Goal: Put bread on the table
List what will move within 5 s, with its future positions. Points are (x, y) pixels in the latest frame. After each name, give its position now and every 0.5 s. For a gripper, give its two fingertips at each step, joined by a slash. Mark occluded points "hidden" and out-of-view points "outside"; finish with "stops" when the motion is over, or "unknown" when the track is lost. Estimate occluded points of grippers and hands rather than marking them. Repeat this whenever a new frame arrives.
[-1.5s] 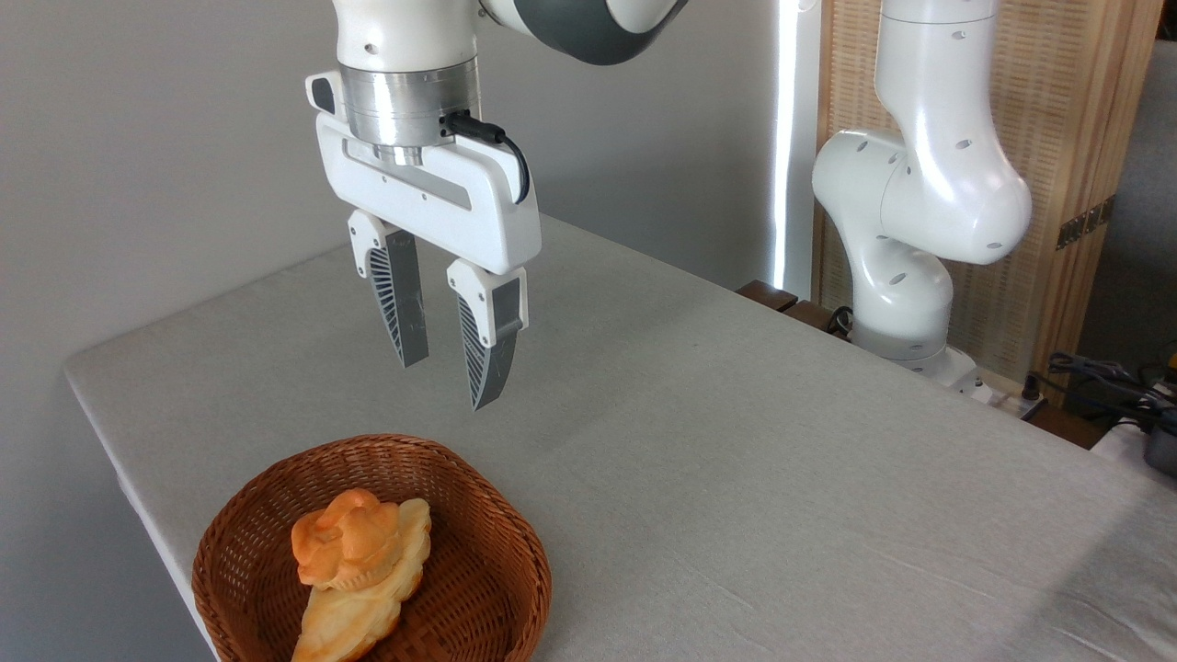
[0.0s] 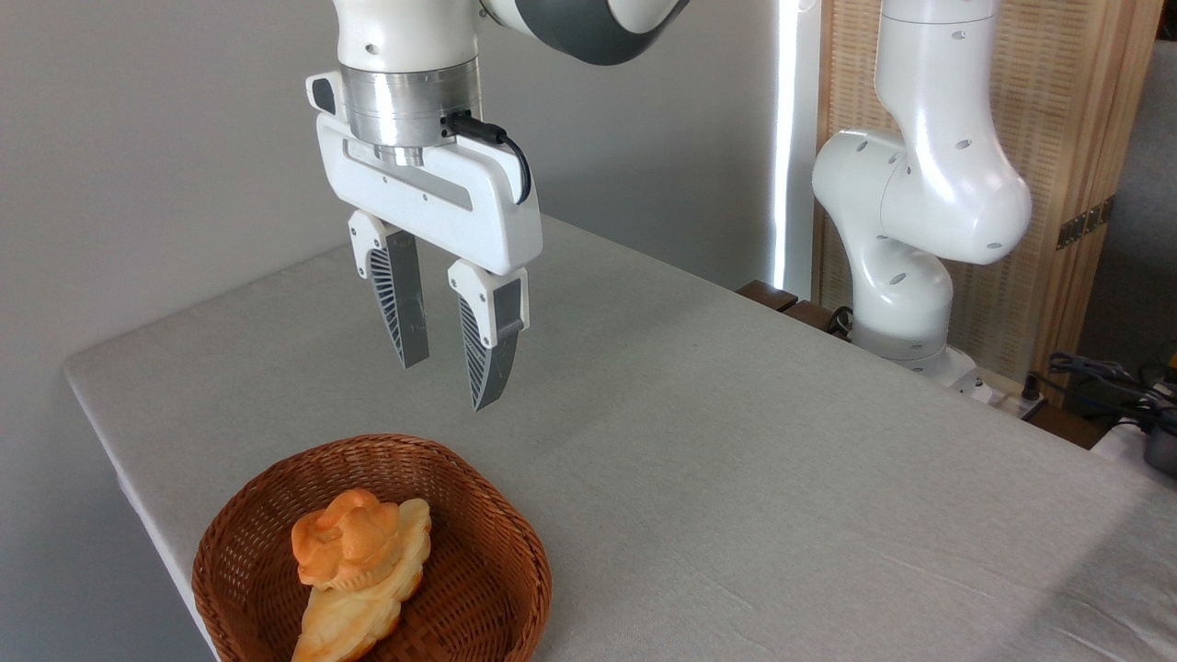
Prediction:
orange-topped bread roll: (348, 539) (348, 539) (348, 539) (348, 539) (348, 539) (348, 539) (347, 539) (345, 537) (342, 530) (348, 521) (369, 467)
robot gripper: (416, 360)/(486, 405) (390, 379)/(458, 426) (364, 397)/(430, 448) (340, 418)/(404, 472) (320, 448)/(383, 503) (299, 478)/(362, 535) (288, 506)/(351, 565) (310, 522)/(370, 580) (316, 515)/(371, 573) (325, 504)/(375, 556) (349, 451)/(391, 496)

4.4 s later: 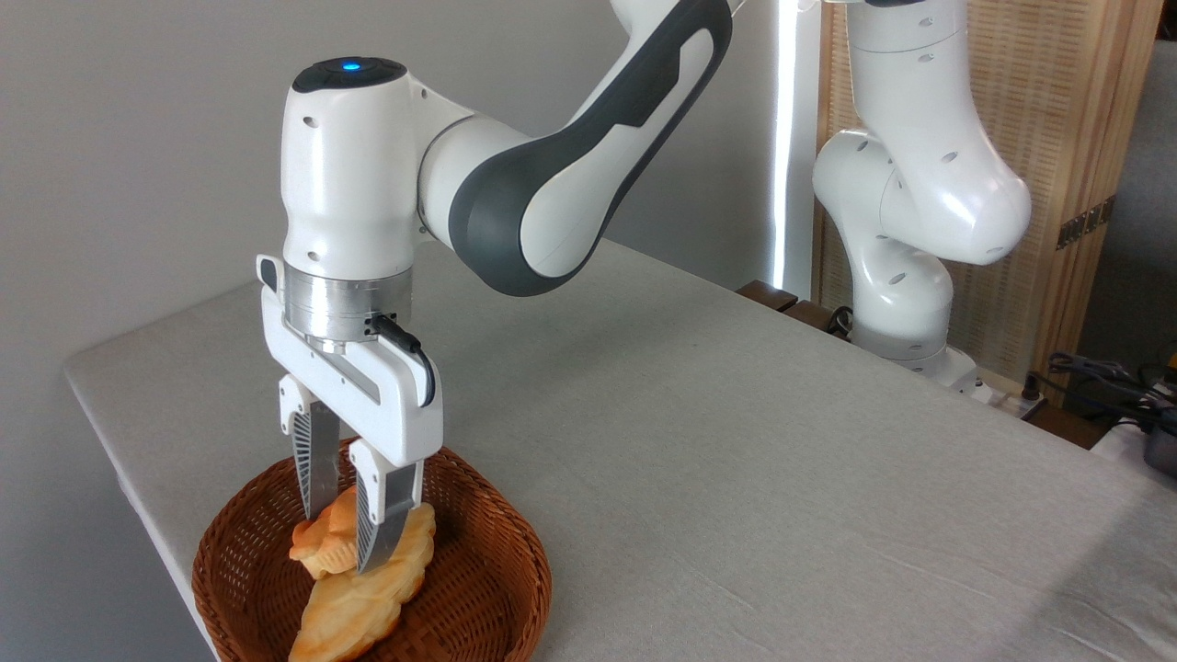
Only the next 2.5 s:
orange-topped bread roll: (344, 531) (365, 478) (386, 424) (456, 381) (506, 378) (509, 388)
robot gripper: (320, 515)/(371, 568) (344, 461)/(387, 508) (368, 408)/(403, 448) (437, 368)/(471, 401) (488, 366)/(520, 398) (492, 378)/(522, 408)

